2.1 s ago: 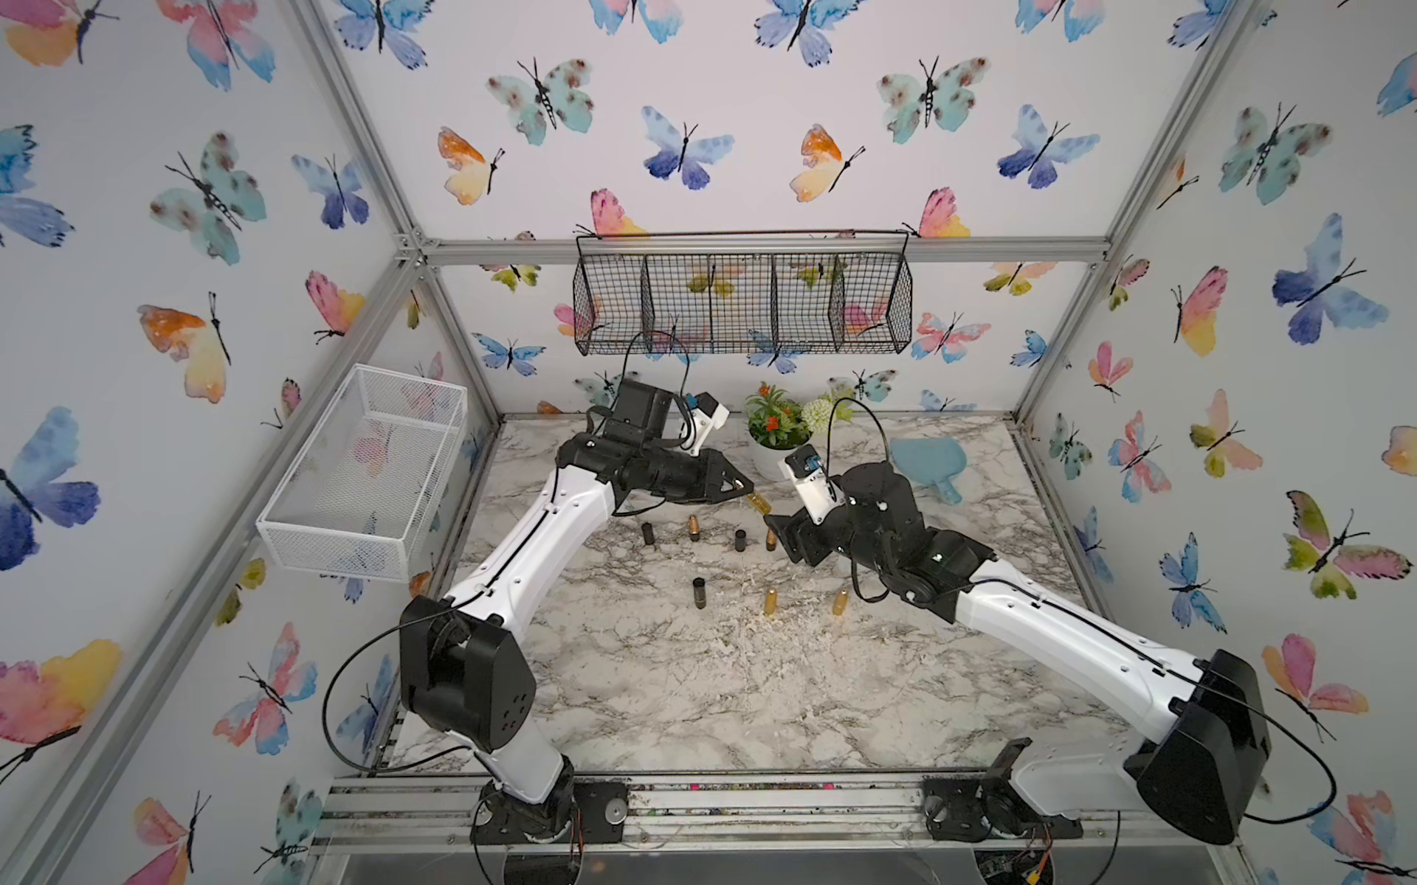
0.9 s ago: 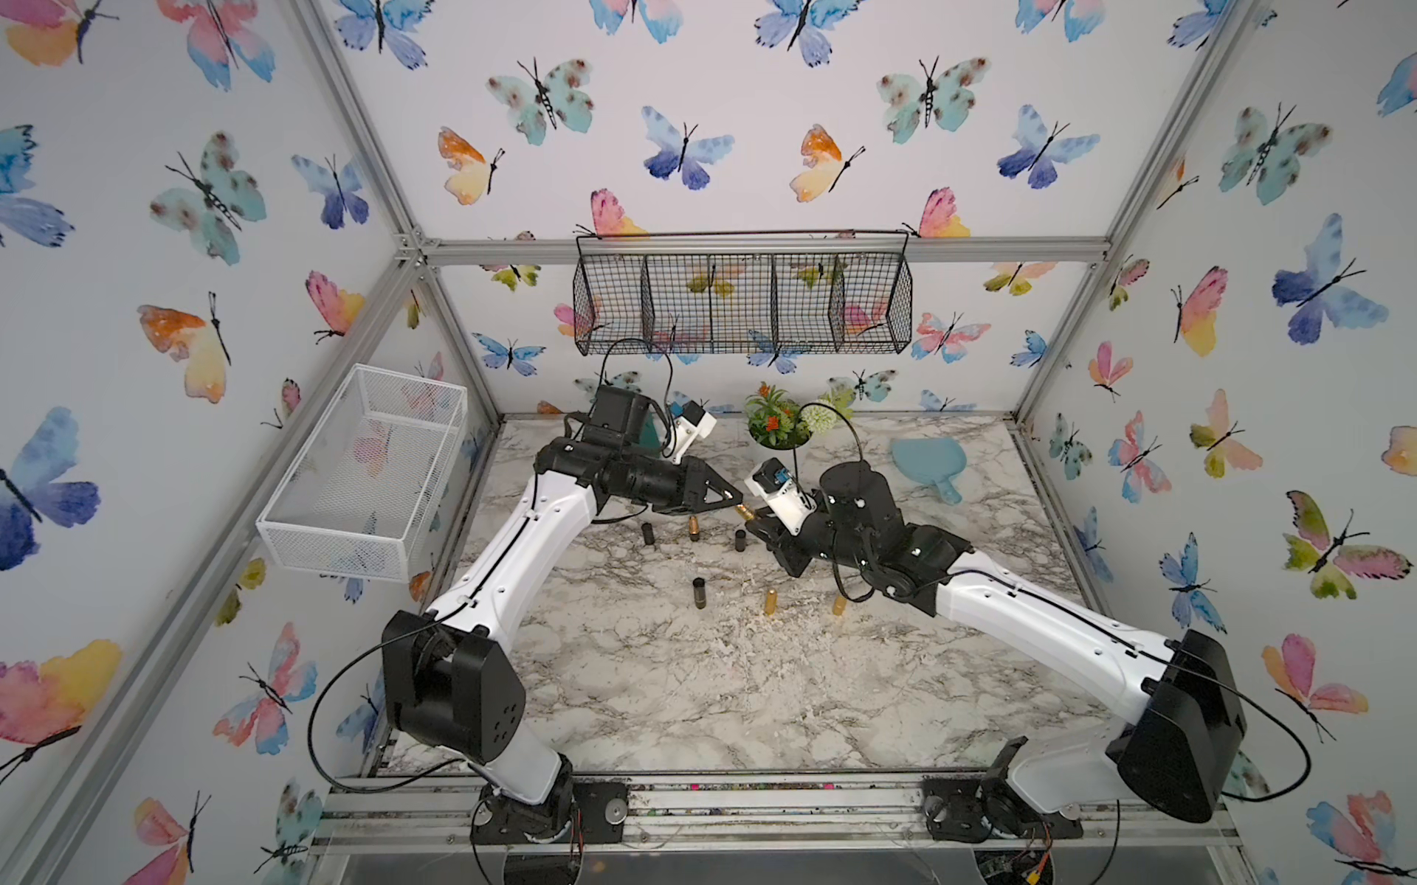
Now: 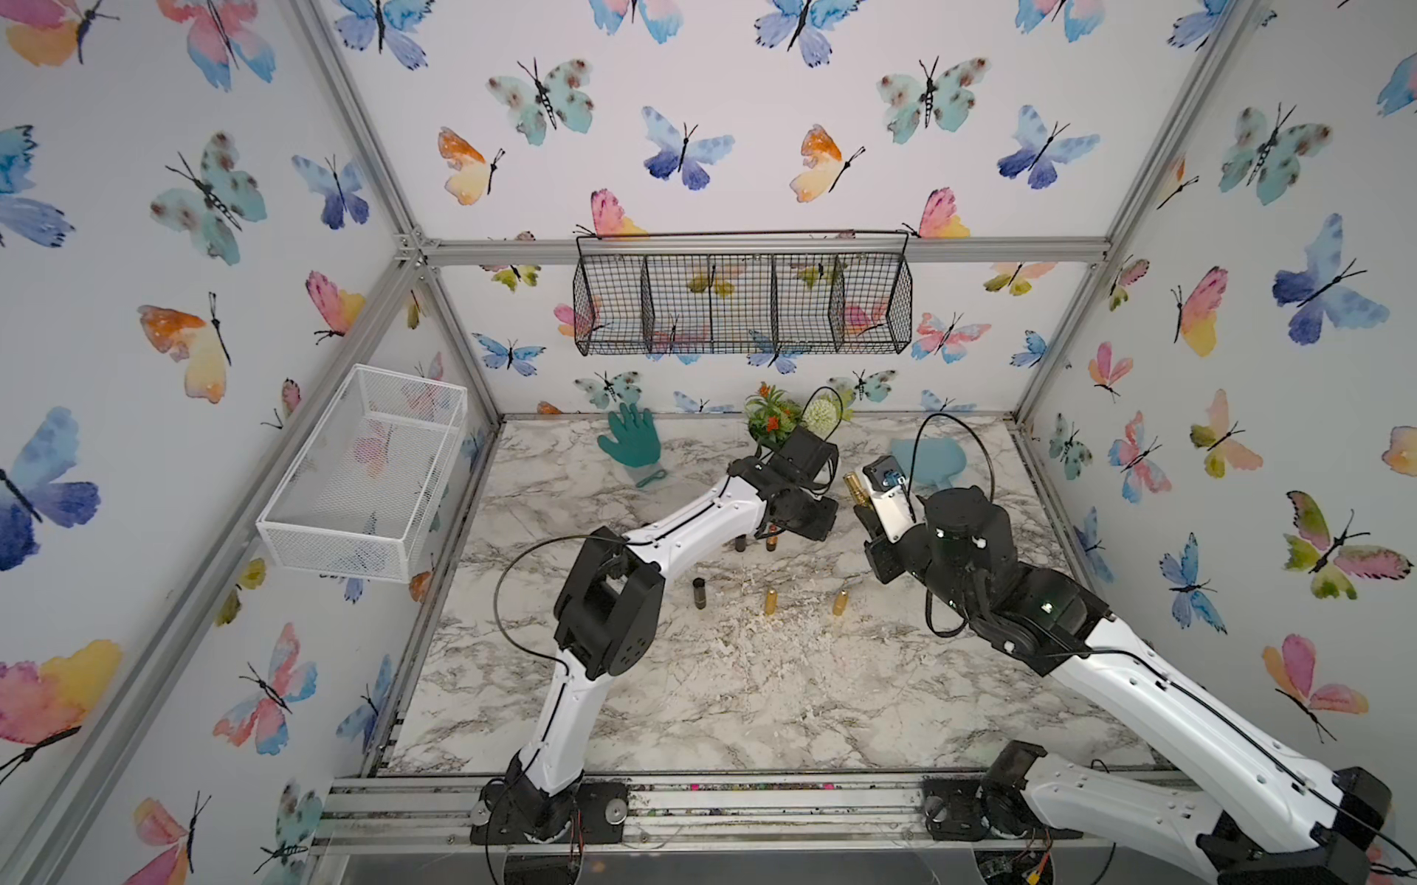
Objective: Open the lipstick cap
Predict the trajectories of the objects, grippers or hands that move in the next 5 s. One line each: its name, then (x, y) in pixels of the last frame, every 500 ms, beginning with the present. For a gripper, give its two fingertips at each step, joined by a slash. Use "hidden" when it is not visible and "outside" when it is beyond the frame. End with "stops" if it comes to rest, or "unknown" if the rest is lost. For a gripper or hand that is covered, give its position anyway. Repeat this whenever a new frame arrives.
gold lipstick body: (855, 489) (871, 489) (865, 496) (864, 498) (816, 500) (779, 502) (768, 502) (759, 502) (765, 487) (843, 509) hidden
robot's left gripper: (817, 519)/(825, 522) (811, 539)/(819, 542) (808, 539)/(822, 546) (818, 501)/(843, 511) (731, 453)/(753, 450) (747, 486)/(764, 482) (753, 491)/(764, 487) (755, 489)/(760, 488) (759, 473)/(763, 472) (845, 488)/(853, 491) (846, 526)/(854, 530)
robot's right gripper: (856, 509)/(866, 503) (870, 509)/(880, 503) (867, 514)/(877, 508) (866, 516)/(876, 510) (816, 515)/(824, 508) (774, 514)/(781, 507) (759, 517)/(766, 510) (756, 515)/(765, 506) (768, 506)/(793, 485) (834, 499)/(863, 481) (867, 497)/(900, 480)

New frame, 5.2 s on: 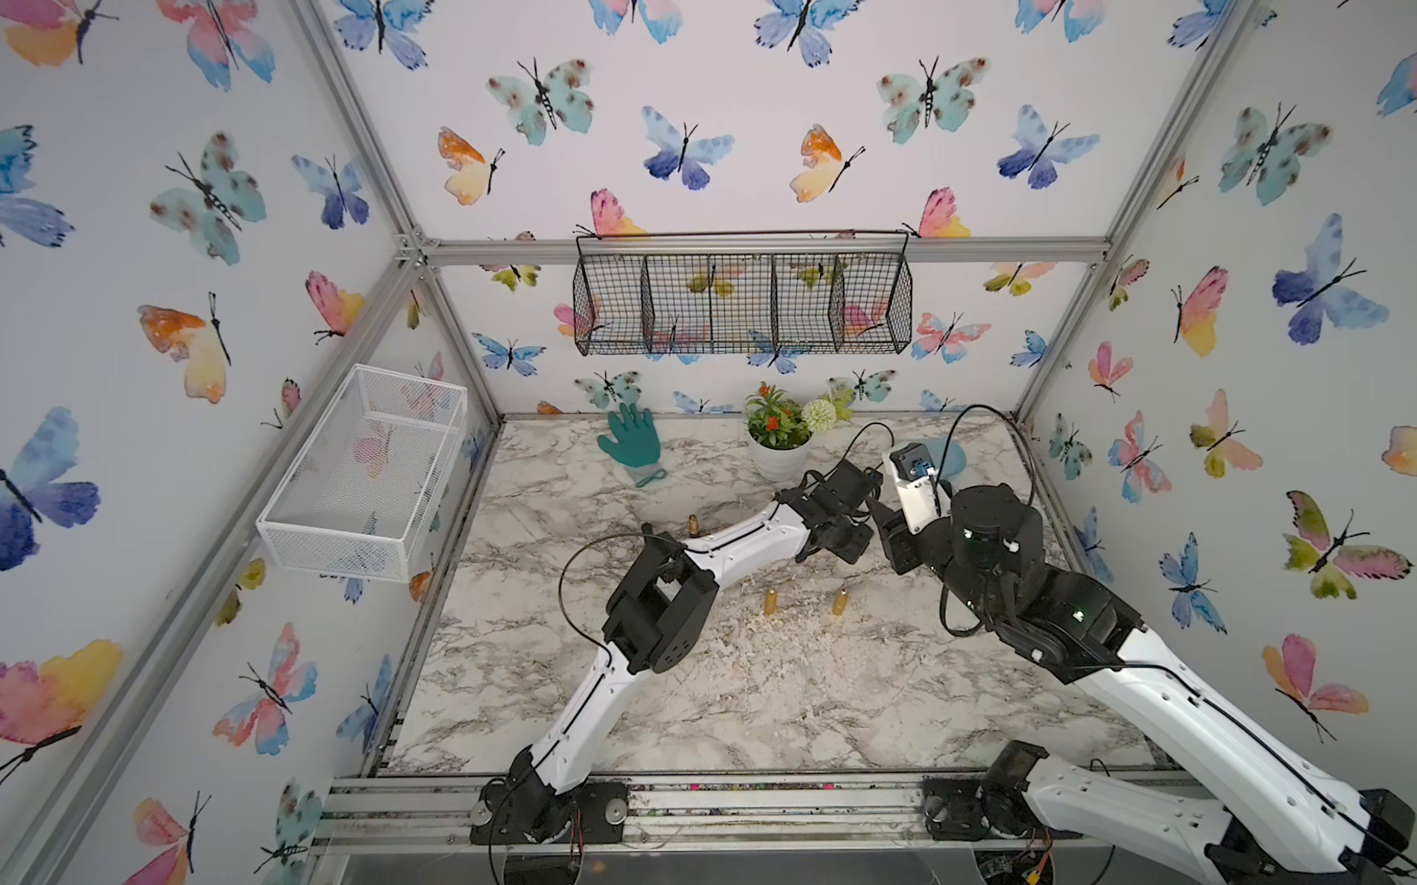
black and gold lipstick body: hidden hidden (700, 595) (700, 595) (700, 595) (700, 596) (692, 569) (698, 546) (709, 539) stops
black lipstick cap: hidden hidden (700, 589) (700, 589) (700, 589) (700, 589) (690, 563) (692, 541) (701, 535) stops
robot's left gripper: (846, 532)/(854, 537) (845, 531)/(859, 541) (829, 503)/(854, 516) (704, 536)/(733, 545) (686, 581)/(712, 590) (693, 588)/(710, 594) (695, 576)/(704, 579) (678, 526)/(686, 525) (695, 535)/(702, 533) stops
robot's right gripper: (867, 499)/(899, 483) (868, 506)/(900, 489) (856, 502)/(889, 485) (792, 513)/(820, 493) (782, 517)/(809, 497) (780, 518)/(807, 498) (774, 524)/(799, 503) (717, 541)/(734, 514) (715, 558)/(729, 532) (710, 558)/(718, 541) (715, 559)/(719, 549)

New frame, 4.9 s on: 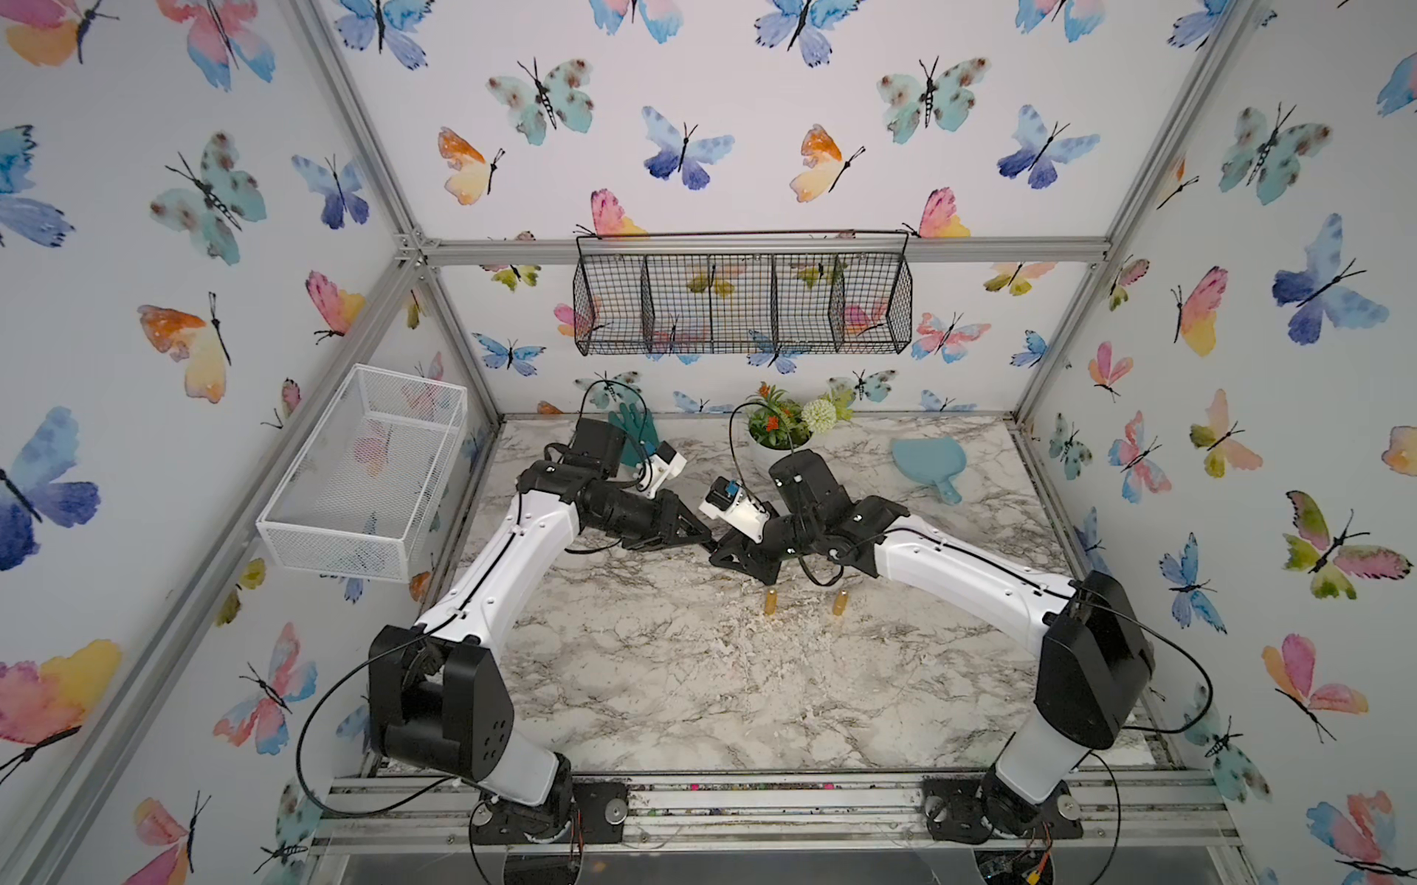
black and gold lipstick body: (713, 546) (720, 542) (740, 545) (769, 554) (768, 546) (757, 530) (753, 527) (745, 530) (726, 537) (717, 542) (713, 542)
black lipstick cap: (704, 540) (711, 535) (692, 524) (658, 508) (652, 541) (653, 597) stops
robot's left gripper: (702, 537)/(708, 535) (703, 534)/(709, 532) (700, 527)/(706, 524) (642, 501)/(647, 497) (654, 568)/(663, 567) (648, 606)/(657, 606) (640, 605)/(666, 605) (656, 522)/(682, 513) (695, 526)/(713, 517) (700, 532)/(718, 523) (708, 532)/(716, 528)
robot's right gripper: (714, 559)/(717, 550) (724, 557)/(729, 548) (724, 551)/(729, 541) (774, 573)/(780, 565) (767, 553)/(774, 544) (759, 546)/(765, 537) (758, 546)/(764, 537) (752, 552)/(757, 543) (726, 563)/(731, 554) (718, 558)/(723, 549) (712, 558)/(717, 548)

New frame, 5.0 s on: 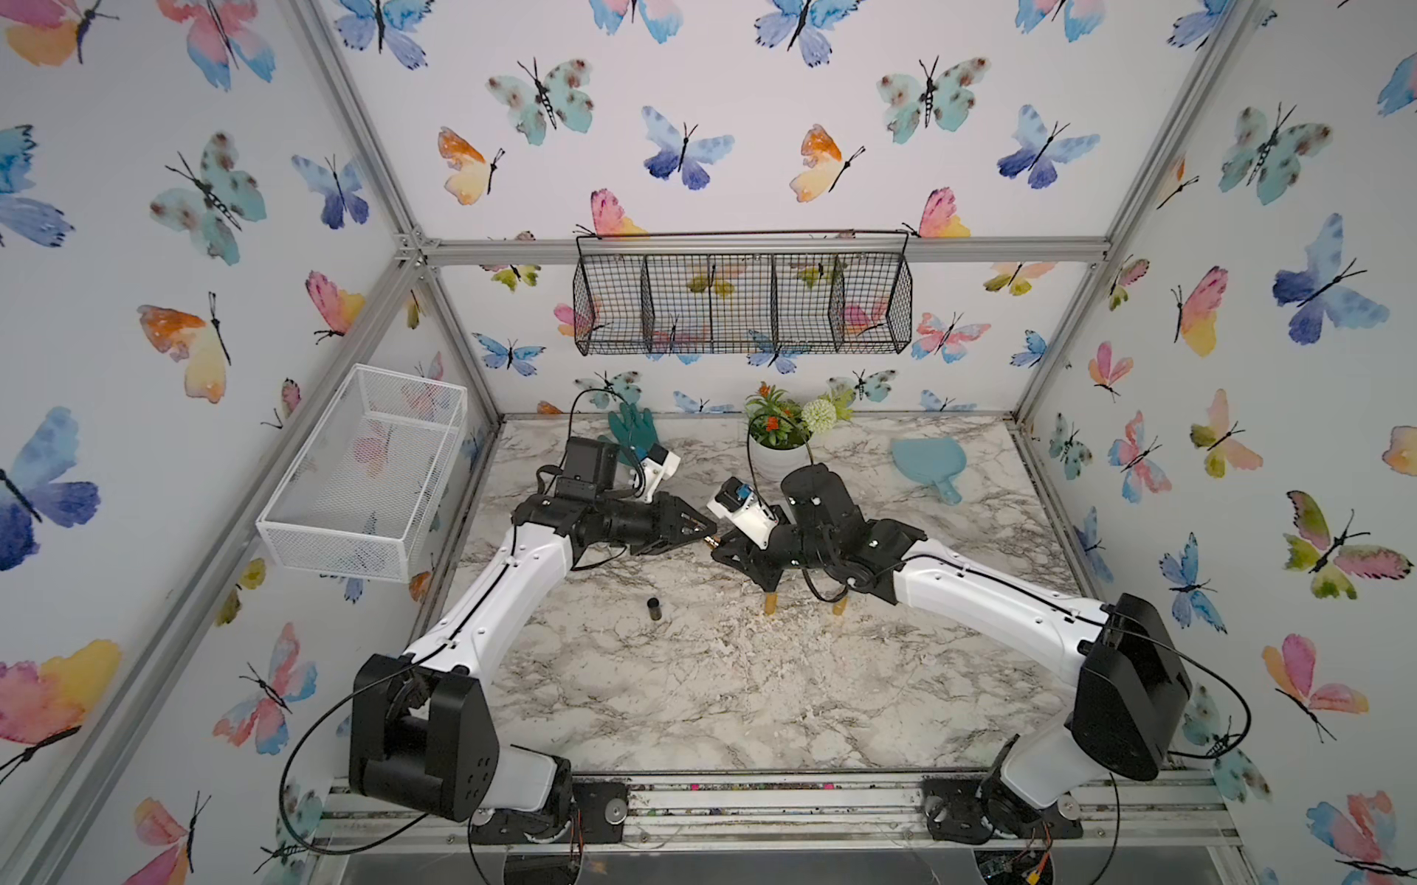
black and gold lipstick body: (713, 542) (712, 541) (709, 542) (701, 566) hidden hidden (691, 606) stops
robot's left gripper: (708, 532)/(716, 528) (710, 532)/(715, 530) (701, 519)/(706, 518) (694, 548)/(701, 548) (684, 586)/(691, 588) (690, 596)/(698, 597) (684, 590)/(707, 595) (725, 534)/(754, 541) (756, 573)/(784, 584) (764, 590)/(784, 600) (763, 593)/(779, 601)
robot's right gripper: (712, 558)/(717, 548) (712, 557)/(717, 547) (719, 556)/(733, 534) (740, 536)/(756, 516) (741, 536)/(757, 516) (741, 537)/(757, 517) (741, 536)/(757, 517) (761, 528)/(779, 508) (807, 514)/(830, 494) stops

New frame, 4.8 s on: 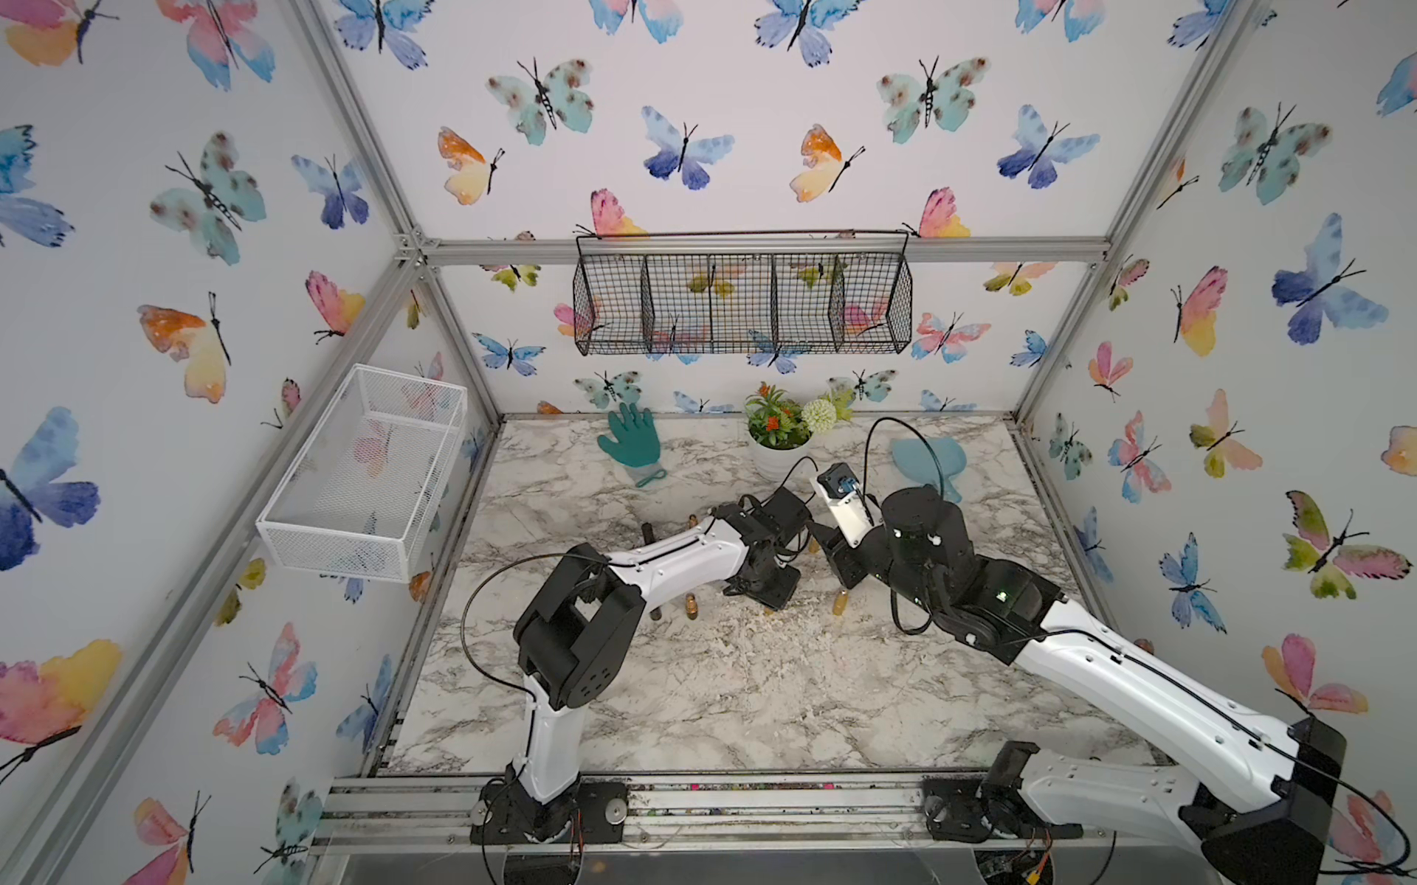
second gold lipstick body: (770, 602) (770, 602) (741, 577) (722, 567) (718, 564) (720, 562) (722, 560) (728, 556) (764, 566) (787, 540) (785, 541)
second gold lipstick cap: hidden hidden (722, 558) (716, 561) (711, 557) (712, 555) (713, 553) (719, 549) (703, 526) hidden hidden
robot's left gripper: (766, 593)/(782, 601) (766, 595)/(773, 599) (745, 573)/(753, 576) (706, 558)/(712, 556) (704, 554)/(710, 552) (708, 549)/(714, 547) (711, 553)/(717, 552) (714, 547)/(719, 546) (698, 523)/(704, 521) (735, 592)/(743, 594) (733, 608)/(741, 611)
robot's right gripper: (807, 524)/(830, 505) (805, 525)/(828, 506) (787, 547)/(810, 526) (727, 566)/(744, 542) (713, 568)/(727, 543) (712, 575)/(723, 555) (714, 570)/(718, 561) (723, 565)/(728, 556) (769, 585)/(774, 577) (784, 554)/(790, 546) (786, 557)/(792, 548)

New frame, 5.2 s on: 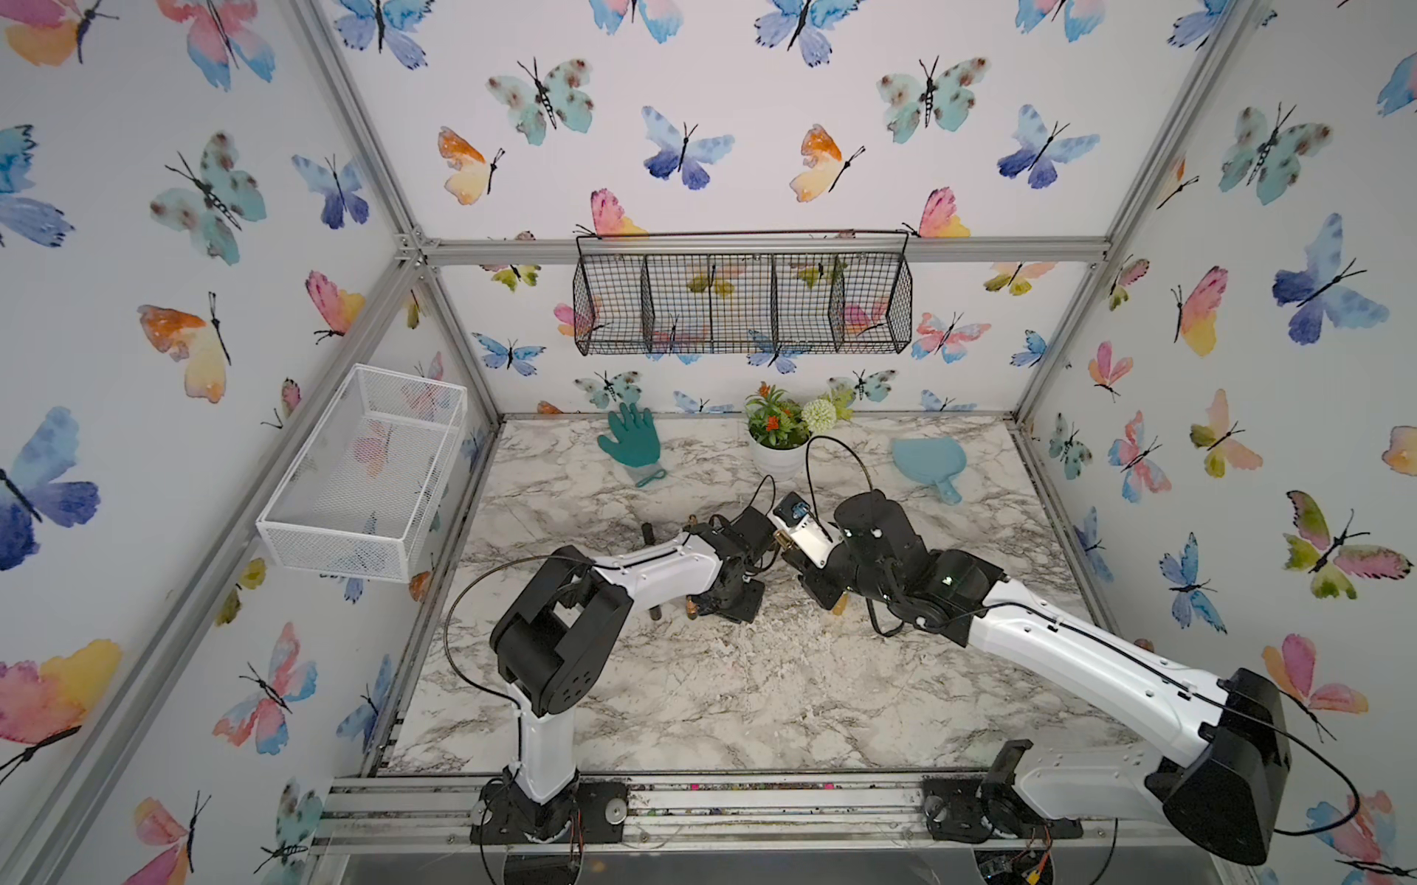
second gold lipstick body: (784, 542) (782, 544) (769, 547) (755, 551) (753, 554) (750, 557) (750, 563) (757, 580) hidden hidden hidden
robot's left gripper: (731, 610)/(739, 613) (736, 585)/(762, 595) (709, 543)/(733, 539) (732, 551)/(753, 547) (740, 549)/(753, 546) (745, 551)/(751, 550) (741, 544)/(746, 544) (754, 569)/(761, 572) (769, 587)/(776, 591) (768, 593)/(776, 599) (774, 569)/(795, 583)
robot's right gripper: (785, 556)/(791, 548) (785, 558)/(791, 550) (779, 563)/(785, 555) (751, 559)/(757, 551) (742, 566)/(747, 558) (741, 568)/(747, 559) (750, 563)/(768, 541) (796, 545)/(817, 524) (807, 545)/(829, 524) stops

